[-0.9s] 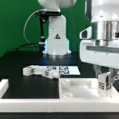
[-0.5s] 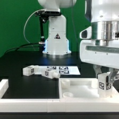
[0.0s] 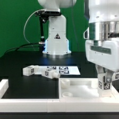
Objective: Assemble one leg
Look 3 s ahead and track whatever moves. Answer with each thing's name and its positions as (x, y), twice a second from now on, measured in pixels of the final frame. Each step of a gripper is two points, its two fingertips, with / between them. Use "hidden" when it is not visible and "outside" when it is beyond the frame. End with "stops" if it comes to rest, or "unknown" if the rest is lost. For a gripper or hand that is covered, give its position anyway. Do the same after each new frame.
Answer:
gripper: (102, 79)/(107, 82) (107, 79)/(106, 82) (106, 78)/(116, 83) (99, 78)/(118, 82) (98, 80)/(114, 82) (100, 80)/(108, 82) (104, 79)/(104, 82)

